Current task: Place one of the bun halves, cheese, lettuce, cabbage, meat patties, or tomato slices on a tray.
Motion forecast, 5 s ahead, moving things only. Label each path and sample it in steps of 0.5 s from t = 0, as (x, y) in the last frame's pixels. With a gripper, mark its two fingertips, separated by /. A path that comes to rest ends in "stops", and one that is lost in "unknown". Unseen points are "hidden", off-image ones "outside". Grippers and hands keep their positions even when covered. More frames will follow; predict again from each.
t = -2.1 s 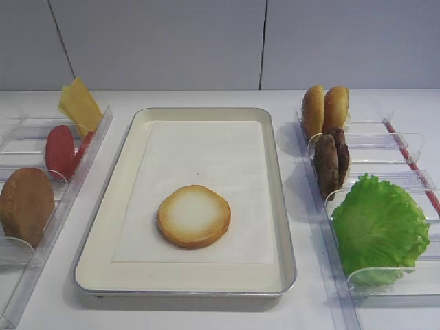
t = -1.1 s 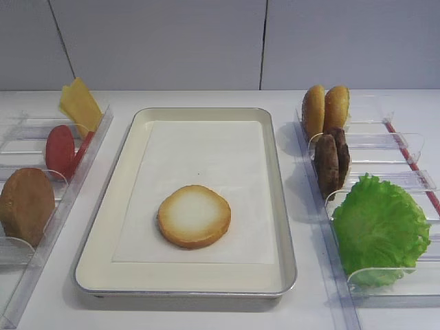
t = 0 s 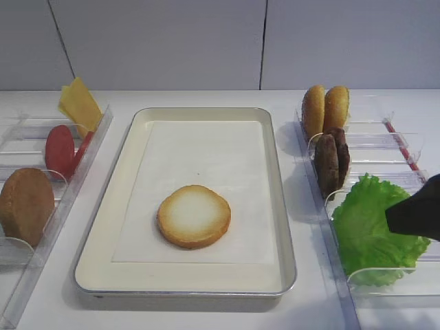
round green lettuce leaf: (378, 228) (378, 228) (377, 228) (377, 228) (377, 228) (375, 220) (373, 212) (368, 183) (271, 195) (157, 189) (153, 198)
robot's right gripper: (398, 223)/(439, 221) (374, 203)/(411, 203) (372, 207)/(402, 207) (372, 216)/(400, 215) (382, 222)/(400, 223) (390, 224)/(395, 224) (400, 206)/(404, 206) (392, 172)/(395, 172) (274, 190)/(277, 190) (155, 172)/(158, 172) (166, 184)/(170, 183)

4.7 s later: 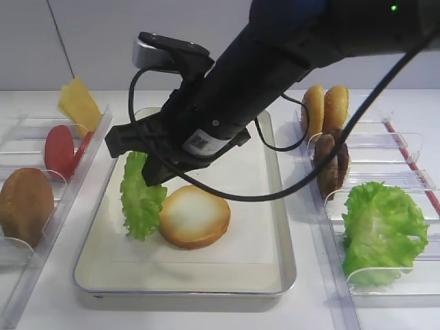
round green lettuce leaf: (142, 194) (161, 201) (177, 207) (182, 209) (186, 212) (190, 212) stops
robot's right gripper: (144, 178)/(148, 177) (176, 186)/(180, 185) (196, 192)/(199, 192) (201, 197)/(204, 197) (192, 205)/(205, 202) (187, 211)/(233, 194) (199, 168)/(246, 150) (288, 103)/(342, 87) (377, 155)/(439, 143) (420, 162)/outside outside

